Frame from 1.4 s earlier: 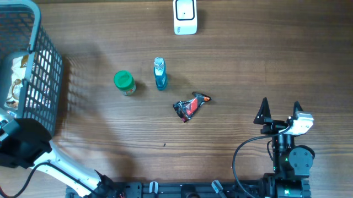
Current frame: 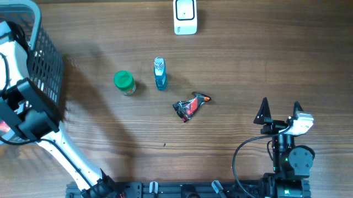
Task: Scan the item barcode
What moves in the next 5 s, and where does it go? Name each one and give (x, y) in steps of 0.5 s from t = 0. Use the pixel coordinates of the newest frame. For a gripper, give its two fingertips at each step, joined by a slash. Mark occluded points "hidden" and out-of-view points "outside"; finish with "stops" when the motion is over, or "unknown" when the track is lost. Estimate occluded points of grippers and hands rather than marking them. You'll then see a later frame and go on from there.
grey plastic basket: (24, 68) (24, 68) (25, 69) (26, 70) (27, 70) (30, 71) stops
cream and brown food pouch: (23, 80) (23, 82) (23, 83) (24, 85) (23, 80) (20, 61) (8, 66) (74, 30) (211, 46) (220, 76) (238, 80)
small red and white packet: (3, 127) (3, 128) (2, 129) (3, 130) (5, 129) (12, 124) (11, 124) hidden (11, 124) stops
robot's left gripper: (14, 77)/(43, 77) (4, 89)/(33, 85) outside/(23, 98) (15, 95)/(18, 95) (17, 93)/(18, 93) (3, 66)/(4, 66) outside (80, 29)/(80, 29) (207, 57)/(207, 57) (215, 82)/(218, 85) (212, 75)/(223, 83)

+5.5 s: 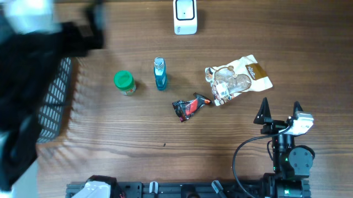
small red and white packet: hidden (11, 124) (11, 124) (11, 124) (11, 124) hidden hidden hidden (4, 23) (164, 66) (181, 106)
robot's left gripper: (35, 5)/(86, 1) outside outside outside/(9, 114) (4, 133)/(16, 108) (10, 137)/(20, 112) (11, 132)/(17, 115) (17, 131)/(22, 117) outside (165, 72)/(181, 75) (170, 94)/(189, 100)

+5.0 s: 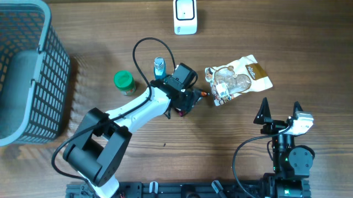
robot's left gripper: (170, 94)/(189, 100) (188, 77)/(216, 96) outside/(34, 23) outside outside/(7, 14) outside/(7, 15) outside/(8, 15) outside/(15, 17) (1, 35)/(50, 25) (7, 62)/(57, 54) (16, 67)/(63, 58)
robot's right gripper: (265, 98)/(294, 102) (265, 98)/(294, 102) (265, 98)/(294, 102) (268, 98)/(299, 102) (267, 98)/(296, 103) (276, 87)/(309, 89) (230, 61)/(255, 58) (208, 79)/(230, 70) (211, 66)/(236, 62) (193, 67)/(221, 66) (215, 72)/(242, 83)

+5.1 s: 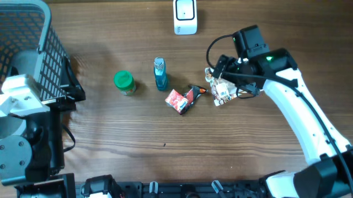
cream and brown food pouch: (238, 80) (238, 80) (238, 80) (238, 80) (238, 80) (233, 78) (236, 75) (238, 76) (235, 86) (228, 89) (220, 91)
robot's left gripper: (16, 67)/(64, 59) (64, 67)/(100, 65) (106, 66)/(139, 72) (105, 73)/(138, 77) (105, 75)/(138, 79) (106, 78)/(138, 82) (125, 75)/(156, 82) (125, 74)/(156, 81) (139, 74)/(167, 82) (180, 94)/(203, 107) (182, 92)/(204, 105)
robot's right gripper: (218, 72)/(244, 84) (254, 71)/(258, 75) (238, 72)/(260, 87) (233, 85)/(249, 103) (241, 73)/(252, 93) (238, 70)/(246, 84) (238, 81)/(240, 83) (239, 82)/(239, 82) (240, 93)/(240, 94) (235, 95)/(235, 95) (229, 88)/(229, 88)

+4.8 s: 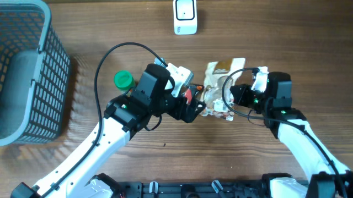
cream and brown food pouch: (222, 89) (217, 94) (217, 94) (217, 94) (215, 94) stops
robot's left gripper: (182, 92)/(204, 105) (182, 92)/(204, 105) (203, 101)/(203, 101) (203, 101)/(203, 101) (202, 104)/(202, 104) (202, 104)/(202, 104) (200, 104)/(200, 104) (199, 104)/(199, 104) stops
robot's right gripper: (232, 89)/(232, 89) (225, 96)/(244, 102) (241, 100)/(242, 101) (239, 97)/(245, 100) (220, 90)/(231, 96) (223, 89)/(232, 95) (211, 89)/(218, 93) (210, 87)/(216, 90) (208, 89)/(211, 90) (216, 86)/(222, 90) (219, 97)/(222, 98)

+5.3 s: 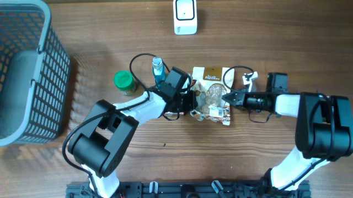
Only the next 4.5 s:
robot's right gripper: (225, 98)/(225, 98) (220, 91)/(227, 97) (216, 93)/(223, 99) (215, 97)/(218, 104) (213, 100)/(216, 105) (212, 103)/(214, 105) (212, 101)/(214, 105) (212, 99)/(214, 103) (213, 95)/(215, 97) (214, 96)/(215, 96)

